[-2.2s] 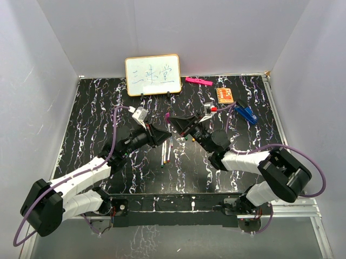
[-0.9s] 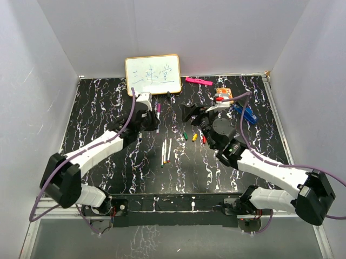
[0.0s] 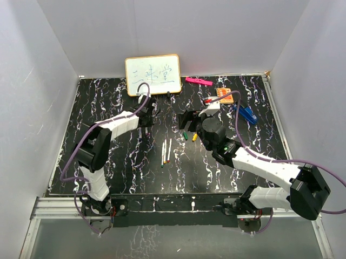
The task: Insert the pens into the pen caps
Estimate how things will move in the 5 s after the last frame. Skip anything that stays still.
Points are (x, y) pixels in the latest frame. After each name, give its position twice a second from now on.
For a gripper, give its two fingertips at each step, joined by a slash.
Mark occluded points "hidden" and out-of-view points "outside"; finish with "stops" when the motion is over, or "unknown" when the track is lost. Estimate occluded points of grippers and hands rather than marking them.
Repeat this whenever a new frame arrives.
robot's left gripper: (146, 124)/(147, 124) (146, 127)/(146, 127) (145, 128)/(147, 127) (143, 119)/(147, 118) (152, 138)/(156, 138) (159, 146)/(164, 147) (159, 151)/(164, 152) (159, 153)/(164, 154) (158, 155)/(163, 156) (156, 157)/(160, 158) (154, 158)/(159, 159)
robot's right gripper: (179, 113)/(193, 113) (178, 114)/(192, 113) (177, 114)/(194, 114) (183, 110)/(201, 112) (188, 113)/(207, 115) stops

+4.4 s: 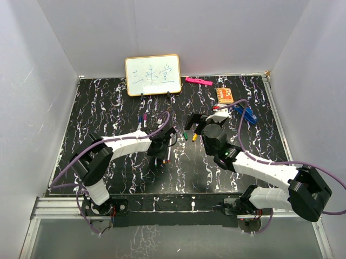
white pen with green tip: (157, 155) (157, 155) (157, 154) (157, 154) (157, 154) (157, 154) hidden hidden (159, 139) stops
robot's left gripper: (156, 157)/(160, 158) (154, 158)/(159, 159) (155, 158)/(159, 159) (156, 156)/(160, 157) (156, 157)/(157, 157) (157, 155)/(157, 156) (153, 144)/(154, 144) (155, 142)/(156, 142) (160, 140)/(160, 141) stops
robot's right gripper: (189, 114)/(207, 117) (189, 115)/(207, 117) (189, 115)/(207, 118) (189, 115)/(207, 118) (191, 117)/(210, 120) (194, 121)/(213, 124) (185, 122)/(203, 122) (184, 134)/(195, 132) (184, 135)/(189, 134) (182, 135)/(187, 134) (182, 132)/(187, 131)

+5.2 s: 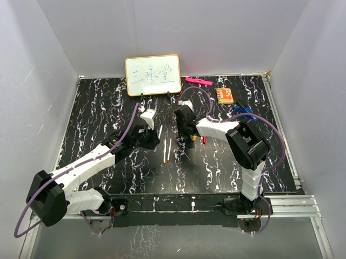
white pen with green tip: (158, 138) (158, 138) (158, 138) (157, 139) (166, 137) (173, 135) (175, 133) stops
green pen cap: (185, 137) hidden hidden (184, 139) hidden (179, 116) stops
robot's left gripper: (159, 141)/(159, 141) (158, 140)/(159, 140) (158, 140)/(158, 140) (158, 141)/(158, 141) (167, 138)/(167, 138) (174, 137)/(174, 137) (176, 137)/(176, 137) stops
robot's right gripper: (182, 132)/(186, 132) (183, 134)/(187, 134) (185, 135)/(185, 135) (185, 134)/(186, 133) (180, 113)/(180, 113) (180, 112)/(180, 112) stops

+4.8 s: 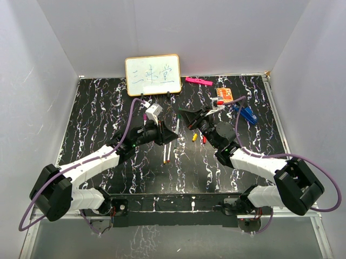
white pen with green tip: (177, 132) (177, 132) (176, 133) (174, 134) (172, 134) (171, 146) (171, 161) (172, 141) (172, 133) stops
green pen cap: (179, 113) (179, 114) (177, 115) (175, 118) (172, 119) (171, 131) (169, 147) (172, 127) (173, 117) stops
robot's left gripper: (177, 135)/(177, 135) (177, 135)/(177, 135) (176, 134)/(177, 134) (174, 132)/(174, 132) (172, 132)/(172, 132) (169, 130)/(169, 130) (159, 108)/(159, 108) (157, 114)/(161, 115) (168, 129)/(173, 133) (167, 129)/(173, 131) (170, 131)/(170, 131)
robot's right gripper: (180, 109)/(180, 109) (180, 109)/(180, 109) (178, 112)/(178, 112) (175, 115)/(176, 115) (172, 117)/(172, 116) (171, 116)/(172, 116) (167, 144)/(167, 144) (170, 122)/(170, 122) (175, 113)/(175, 113) (173, 114)/(174, 114) (171, 115)/(171, 115)

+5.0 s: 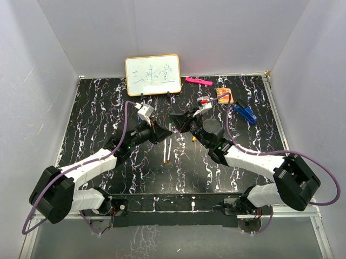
white pen with green tip: (170, 133) (162, 130) (156, 130) (152, 130) (151, 128) (151, 128) hidden (151, 128) (151, 128) hidden hidden
green pen cap: (171, 118) (163, 116) hidden hidden hidden hidden hidden (151, 116) stops
robot's left gripper: (170, 131)/(170, 131) (163, 129)/(163, 129) (156, 130)/(157, 130) (152, 129)/(153, 129) (151, 127)/(153, 126) (148, 125)/(152, 125) (153, 127)/(159, 127) (160, 146)/(166, 147) (160, 151)/(166, 152) stops
robot's right gripper: (171, 115)/(171, 115) (176, 113)/(181, 113) (183, 115)/(192, 116) (183, 122)/(193, 123) (184, 126)/(193, 127) (185, 127)/(194, 127) (187, 127)/(196, 128) (188, 128)/(197, 128) stops

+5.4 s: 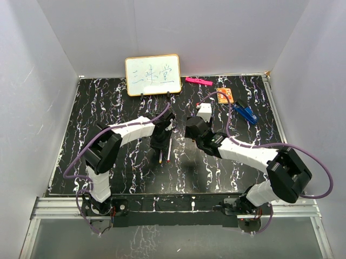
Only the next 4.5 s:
white pen with yellow tip: (162, 151) (161, 151) (160, 151) (160, 151) (158, 147) (157, 145) (156, 145) (156, 145) (157, 144) (166, 141)
yellow pen cap: (195, 138) (195, 138) (195, 138) (195, 138) hidden hidden hidden hidden hidden (191, 113)
robot's left gripper: (160, 152)/(163, 153) (160, 152)/(163, 153) (160, 153)/(161, 153) (160, 152)/(161, 152) (158, 147)/(159, 147) (156, 145)/(157, 146) (156, 145)/(157, 145) (157, 145)/(158, 145) (157, 144)/(158, 145) (166, 140)/(167, 141)
robot's right gripper: (190, 128)/(199, 128) (190, 128)/(199, 129) (192, 127)/(201, 128) (195, 129)/(203, 130) (194, 131)/(198, 132) (192, 134)/(197, 134) (192, 136)/(197, 136) (192, 135)/(193, 135) (192, 134)/(193, 134) (190, 112)/(191, 112)

